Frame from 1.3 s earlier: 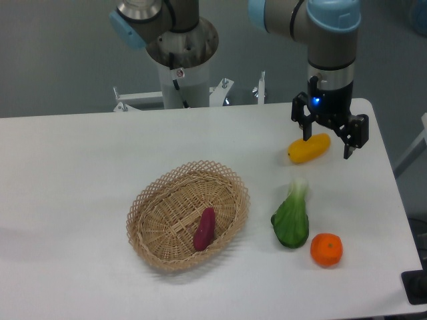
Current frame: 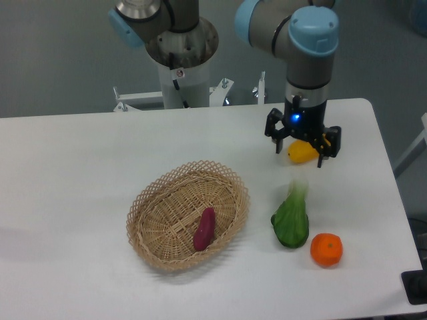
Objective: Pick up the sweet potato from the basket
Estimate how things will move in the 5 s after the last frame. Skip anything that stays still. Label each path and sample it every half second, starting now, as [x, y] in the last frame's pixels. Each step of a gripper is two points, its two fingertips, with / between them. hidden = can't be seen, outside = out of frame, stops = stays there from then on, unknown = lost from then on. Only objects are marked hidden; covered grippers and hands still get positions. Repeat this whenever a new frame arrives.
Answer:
purple sweet potato: [204, 229] [204, 229] [204, 229] [204, 229] [204, 229] [204, 229] [208, 230] [215, 231] [244, 219] [283, 187] [317, 157]
gripper: [319, 164]/[281, 151] [276, 189]/[240, 177] [241, 210]/[208, 194] [223, 218]/[194, 198] [220, 224]/[192, 205] [222, 226]/[192, 209] [214, 226]/[206, 221] [219, 228]/[215, 225] [252, 213]/[248, 210] [311, 174]/[305, 171] [330, 150]/[326, 146]

